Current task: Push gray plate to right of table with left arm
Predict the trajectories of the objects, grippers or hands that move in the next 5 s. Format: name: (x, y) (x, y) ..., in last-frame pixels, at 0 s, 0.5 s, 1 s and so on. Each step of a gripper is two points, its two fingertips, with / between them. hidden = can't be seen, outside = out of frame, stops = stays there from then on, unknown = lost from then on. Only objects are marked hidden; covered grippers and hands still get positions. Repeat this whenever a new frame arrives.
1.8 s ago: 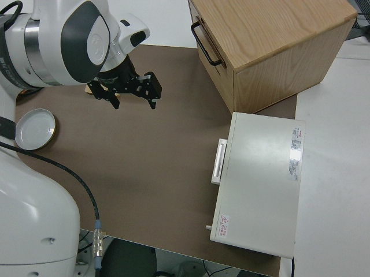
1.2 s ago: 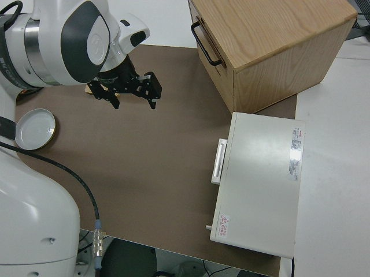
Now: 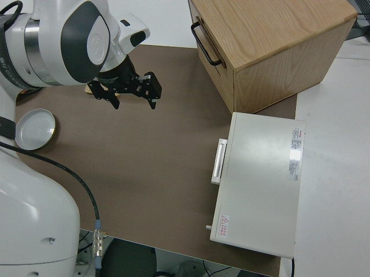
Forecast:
left gripper: outside outside outside outside outside (24, 126)/(10, 131) (26, 130)/(13, 135) (26, 130)/(17, 134) (25, 130)/(20, 133) (23, 129)/(21, 131) (26, 129)/(24, 132)

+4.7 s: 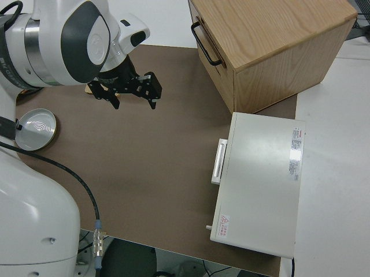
gray plate: (36, 130) (44, 132) (53, 133) (66, 136) (83, 139) (101, 143) (121, 148) (133, 151) (138, 152) stops
left gripper: (21, 128)/(20, 130) (30, 131)/(28, 133) (38, 133)/(36, 135) (50, 136)/(49, 139) (66, 140)/(64, 143) (83, 146)/(81, 148) (101, 152)/(100, 154) (113, 156)/(112, 158) (115, 155)/(111, 157) (108, 149)/(97, 151) (101, 143)/(83, 146)

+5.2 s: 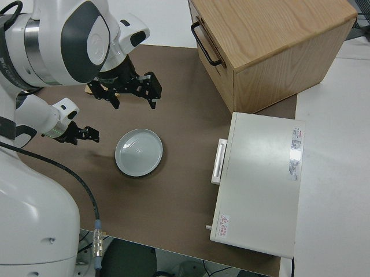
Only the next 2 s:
left gripper: (98, 140)/(77, 144) (76, 132)/(54, 134) outside outside outside

